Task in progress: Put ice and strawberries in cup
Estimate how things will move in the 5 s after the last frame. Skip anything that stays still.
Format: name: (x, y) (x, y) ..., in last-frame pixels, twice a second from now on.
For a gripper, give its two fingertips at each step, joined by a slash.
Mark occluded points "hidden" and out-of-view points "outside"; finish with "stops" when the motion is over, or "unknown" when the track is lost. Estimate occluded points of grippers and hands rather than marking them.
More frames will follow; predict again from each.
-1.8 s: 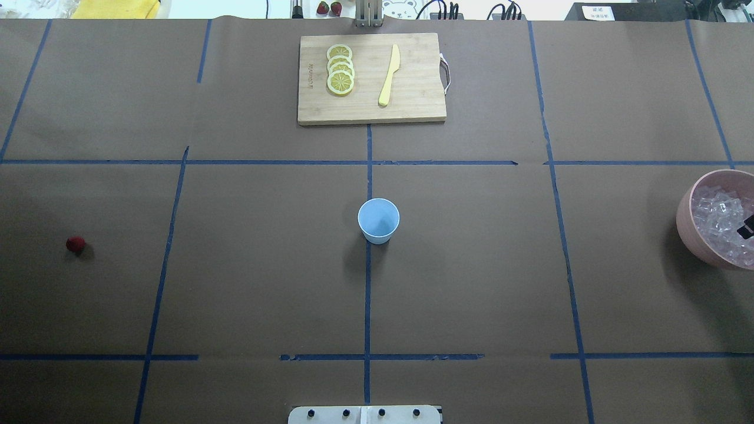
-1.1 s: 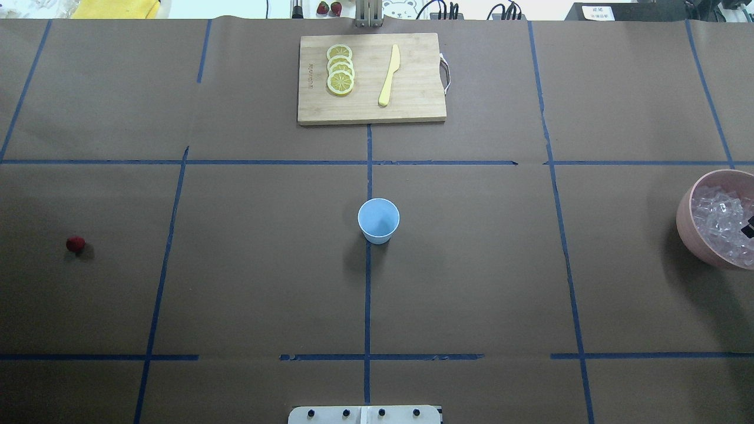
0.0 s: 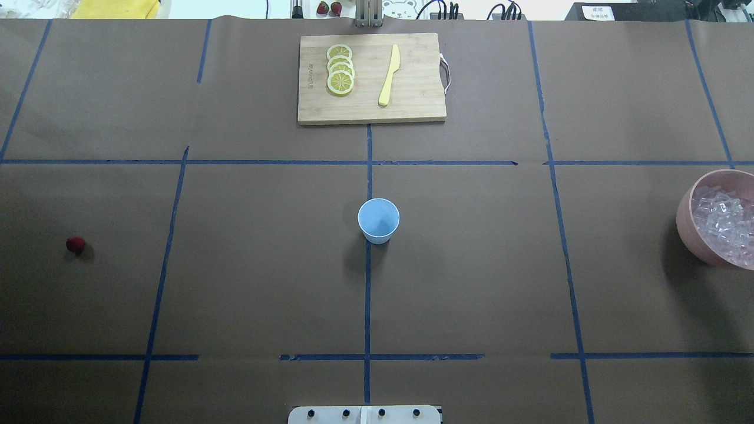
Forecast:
clear ice cube: hidden (672, 231) (520, 238) (455, 237) (420, 233) (386, 229) (374, 229) stops
right gripper: outside (664, 228)/(680, 232) (512, 237)/(528, 241) (446, 236)/(464, 242) (410, 231)/(431, 240) (374, 226)/(397, 237) (364, 223)/(389, 235) (408, 210)/(440, 227) (509, 207)/(546, 225) (631, 219)/(670, 230) (700, 220)/(742, 227)

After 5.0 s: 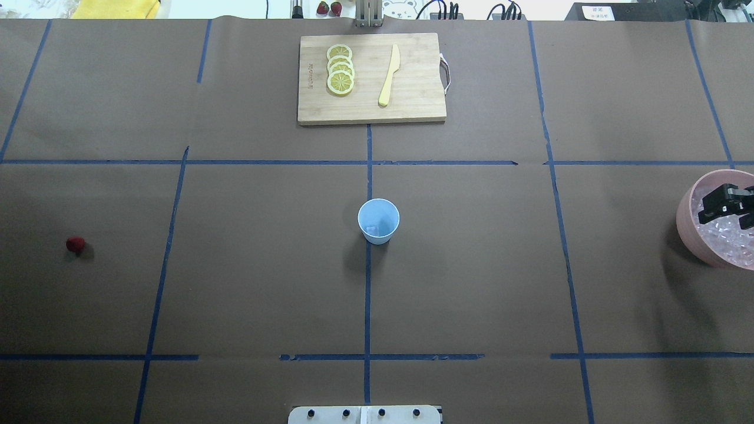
clear ice cube: (725, 228) (725, 228) (725, 228) (725, 228) (725, 228) (725, 228) (725, 228) (725, 228) (725, 228) (723, 222) (639, 222)
right gripper: (701, 220)/(742, 227) (712, 224)/(752, 228) (712, 226)/(752, 228) (710, 224)/(752, 226) (707, 223)/(751, 226) (708, 225)/(748, 228) (710, 228)/(744, 231) (712, 228)/(741, 231) (717, 228)/(733, 231) (715, 221)/(731, 223) (630, 220)/(646, 225)

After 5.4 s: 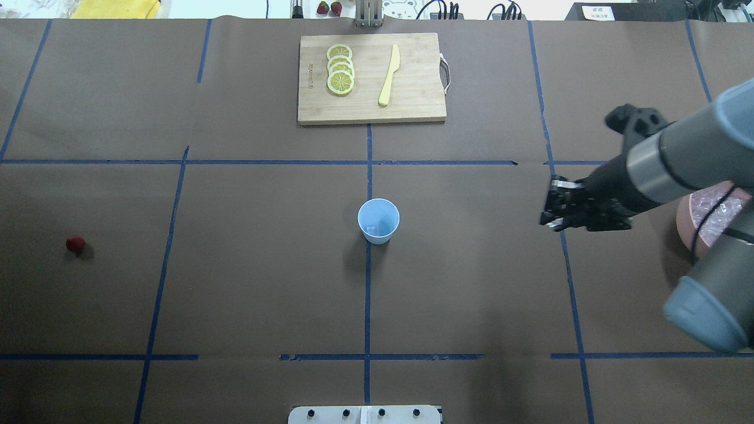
clear ice cube: (554, 224) (433, 223) (389, 219) (384, 222) stops
right gripper: (543, 221)/(560, 228) (422, 221)/(437, 230) (381, 217)/(395, 226) (374, 216)/(394, 228) (369, 213)/(400, 231) (386, 204)/(427, 227) (466, 188)/(513, 217) (579, 199)/(616, 220) (691, 210)/(719, 223) (729, 210)/(753, 222) (725, 206)/(753, 217)

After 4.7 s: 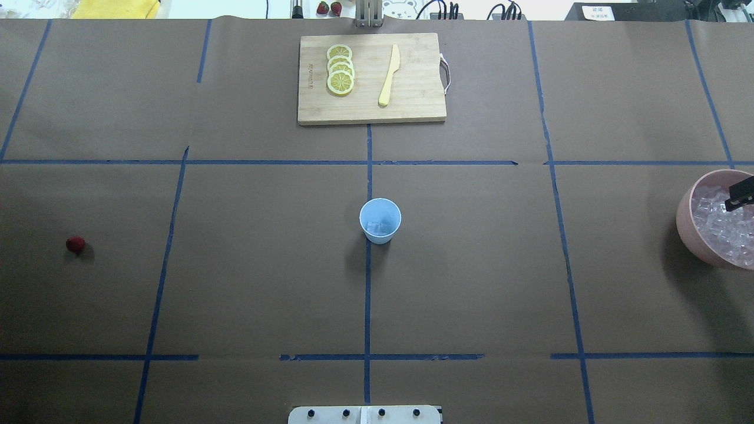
clear ice cube: (730, 208) (730, 208) (730, 208) (730, 208) (731, 207) (738, 205) (667, 208) (562, 209) (399, 205) (374, 204) (376, 210)
right gripper: (728, 208)/(753, 220) (723, 203)/(753, 215) (718, 203)/(752, 214) (719, 206)/(746, 213) (722, 204)/(742, 208) (729, 202)/(749, 206) (659, 203)/(679, 209) (554, 204)/(572, 212) (392, 200)/(406, 211) (366, 198)/(380, 210) (366, 203)/(383, 215)

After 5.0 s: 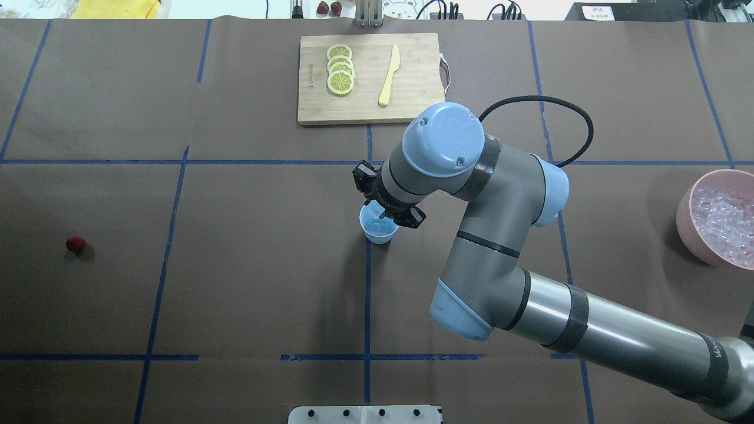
red strawberry: (75, 245) (75, 245) (75, 245) (75, 245) (75, 245) (75, 245) (75, 245) hidden hidden hidden (204, 216)
left gripper: outside outside outside outside (73, 232)/(70, 220) (80, 235)/(77, 223) (86, 240)/(85, 228) (84, 243)/(84, 233) (83, 247)/(84, 237) (98, 244)/(100, 235) (176, 225)/(178, 217)
right gripper: (366, 203)/(383, 216) (364, 197)/(387, 220) (417, 184)/(459, 223) (541, 193)/(590, 226) (634, 210)/(688, 233) (682, 219)/(739, 236) stops

